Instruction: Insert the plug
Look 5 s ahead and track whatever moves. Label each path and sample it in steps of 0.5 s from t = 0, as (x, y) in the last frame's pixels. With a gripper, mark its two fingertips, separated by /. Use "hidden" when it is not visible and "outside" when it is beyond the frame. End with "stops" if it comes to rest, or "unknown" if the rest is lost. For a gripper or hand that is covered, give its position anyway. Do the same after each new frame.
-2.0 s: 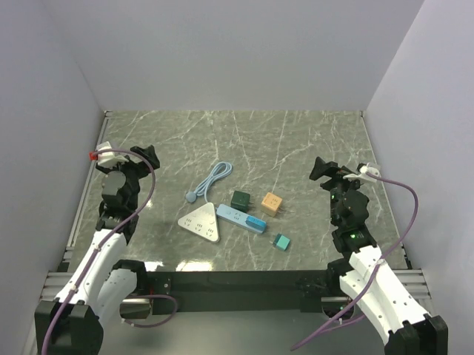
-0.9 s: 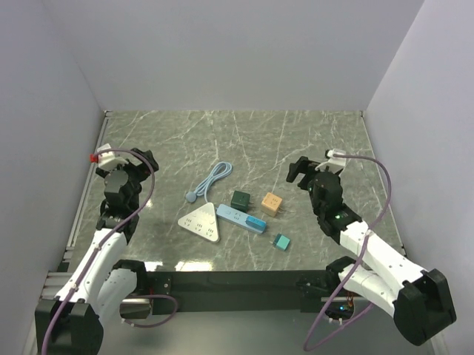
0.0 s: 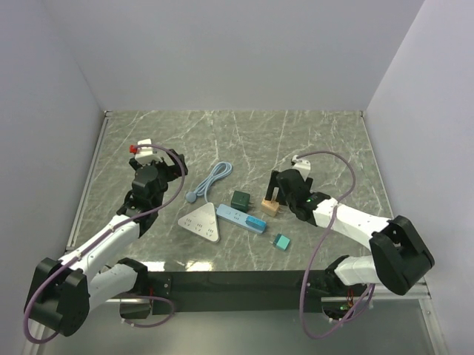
orange cube plug: (272, 204) (272, 205) (270, 194) (258, 175) (245, 165) (240, 166) (242, 165) (245, 169) (243, 176) (248, 193) (245, 199)
robot's left gripper: (157, 160)/(182, 155) (159, 159)/(184, 154) (176, 156)/(201, 157) (208, 161)/(230, 173) (228, 165)/(247, 177) (234, 162)/(254, 172) (242, 164)/(256, 171) (243, 167)/(256, 177) (242, 173)/(251, 188) (247, 189)/(249, 207) (248, 195)/(249, 212)
robot's right gripper: (270, 191)/(292, 195) (263, 196)/(285, 200) (264, 191)/(281, 194) (250, 157)/(265, 162) (241, 153)/(252, 159) (238, 157)/(247, 164) (243, 156)/(252, 163) (247, 159)/(261, 165) (251, 162)/(271, 165) (257, 176)/(279, 170) (240, 196)/(260, 189)

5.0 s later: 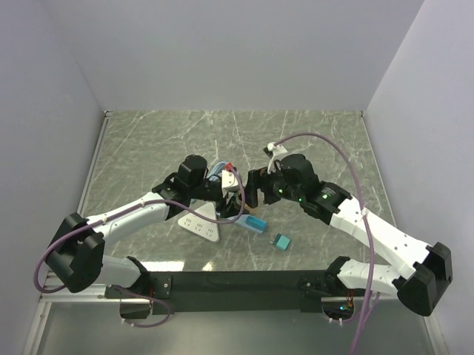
orange cube plug: (245, 200) (248, 195) (247, 195) (245, 197) (237, 210) (238, 212) (238, 211) (237, 211) (237, 211) (236, 212) hidden
robot's left gripper: (248, 194)/(249, 212) (245, 190)/(248, 206) (238, 188)/(244, 204) (223, 182)/(235, 201) (203, 172)/(223, 186) (198, 173)/(218, 185) (196, 172)/(217, 184) (194, 171)/(216, 182) (192, 172)/(213, 182) stops
robot's right gripper: (240, 196)/(259, 189) (235, 195)/(251, 190) (232, 194)/(248, 189) (238, 192)/(255, 192) (226, 205)/(244, 208) (231, 203)/(248, 208) (232, 204)/(248, 209) (233, 203)/(249, 209) (232, 203)/(249, 211) stops

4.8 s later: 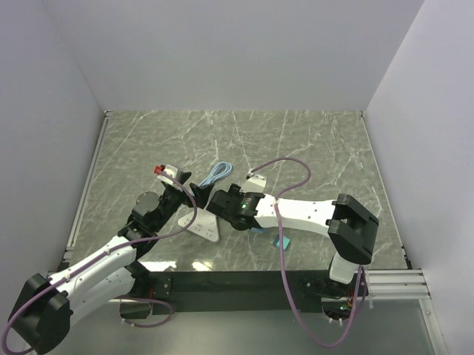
dark green cube plug: hidden hidden (241, 200) (241, 199) (241, 198) (243, 197) (247, 193) (255, 185) (263, 176) (265, 169) (266, 167)
light blue power strip: (240, 220) hidden hidden hidden hidden hidden (281, 221) (289, 214) (298, 203) (286, 201) (284, 203)
bright blue cube plug: (255, 223) hidden hidden hidden hidden hidden (298, 221) (307, 213) (317, 202) hidden hidden
robot's right gripper: (230, 206)/(247, 212) (230, 207)/(247, 213) (230, 210)/(246, 215) (231, 212)/(247, 218) (230, 210)/(247, 216) (240, 206)/(256, 213) (270, 195)/(285, 204) (290, 194)/(304, 202) (298, 177)/(312, 184) (290, 172)/(303, 180) (287, 179)/(299, 187)

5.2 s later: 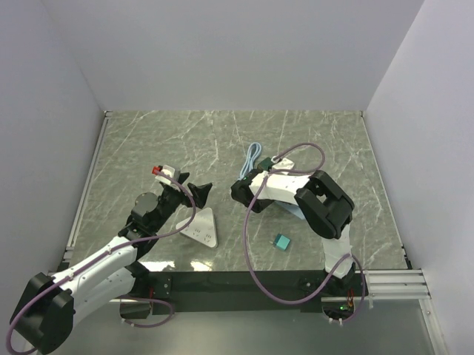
dark green cube plug: (267, 167) (267, 169) (267, 169) hidden (267, 169) (267, 169) (267, 169) (266, 169) (252, 170) (229, 188) (228, 199)
robot's left gripper: (189, 173)/(211, 183) (189, 175)/(211, 185) (190, 176)/(211, 186) (192, 175)/(213, 184) (193, 175)/(214, 183) (194, 178)/(215, 185) (194, 177)/(215, 185) (194, 178)/(215, 185) (200, 174)/(220, 185) (214, 176)/(226, 195) (218, 181)/(228, 201)
robot's right gripper: (288, 178)/(302, 186) (281, 177)/(301, 185) (267, 172)/(290, 177) (259, 156)/(280, 159) (266, 155)/(285, 159) (260, 160)/(280, 160) (259, 165)/(278, 163) (261, 170)/(275, 168) (250, 162)/(263, 160) (229, 194)/(234, 187) (231, 206)/(230, 196)

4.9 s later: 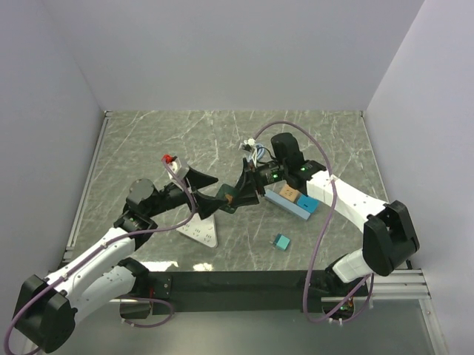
dark green cube plug: (227, 198) (229, 202) (230, 200) (231, 196) (229, 191) (227, 189) (226, 189) hidden hidden (251, 161) (247, 161)
robot's left gripper: (217, 180)/(228, 199) (222, 185)/(230, 202) (227, 191)/(231, 202) (227, 186)/(232, 196) (222, 179)/(228, 186) (223, 180)/(230, 184) (223, 182)/(230, 186) (223, 182)/(230, 187) (210, 169)/(222, 178) (183, 177)/(201, 180) (194, 200)/(213, 202)
robot's right gripper: (231, 205)/(230, 196) (233, 209)/(231, 198) (233, 207)/(232, 197) (233, 199)/(237, 186) (235, 192)/(247, 175) (227, 195)/(242, 174) (221, 198)/(235, 177) (220, 197)/(231, 180) (236, 188)/(249, 174) (247, 152)/(262, 145) (243, 159)/(253, 155)

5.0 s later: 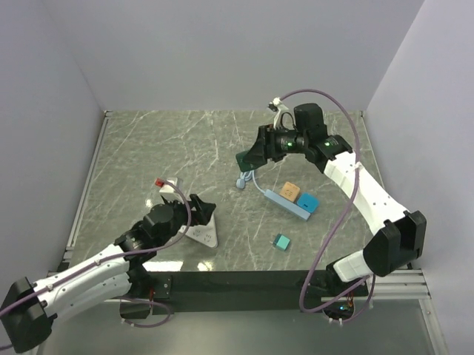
dark green cube plug: (247, 160) (256, 162) (258, 166) (259, 167) (260, 166) (265, 174) (262, 190) (239, 200) (235, 203) stops
white triangular power strip: (200, 228) (200, 228) (200, 228) (199, 227) (199, 221) (199, 213) stops
robot's left gripper: (195, 202)/(214, 204) (197, 225)/(218, 226) (200, 238)/(223, 239) (207, 244)/(229, 246) (216, 233)/(237, 235) (233, 204)/(253, 208) (218, 179)/(238, 185) (190, 205)/(210, 204) (187, 213)/(207, 210) (182, 213)/(202, 209) (185, 223)/(205, 219)
robot's right gripper: (244, 159)/(254, 155) (253, 165)/(263, 162) (256, 166)/(265, 163) (257, 165)/(266, 162) (258, 165)/(267, 161) (262, 173)/(272, 168) (259, 193)/(268, 185) (233, 202)/(242, 192) (231, 205)/(240, 196) stops

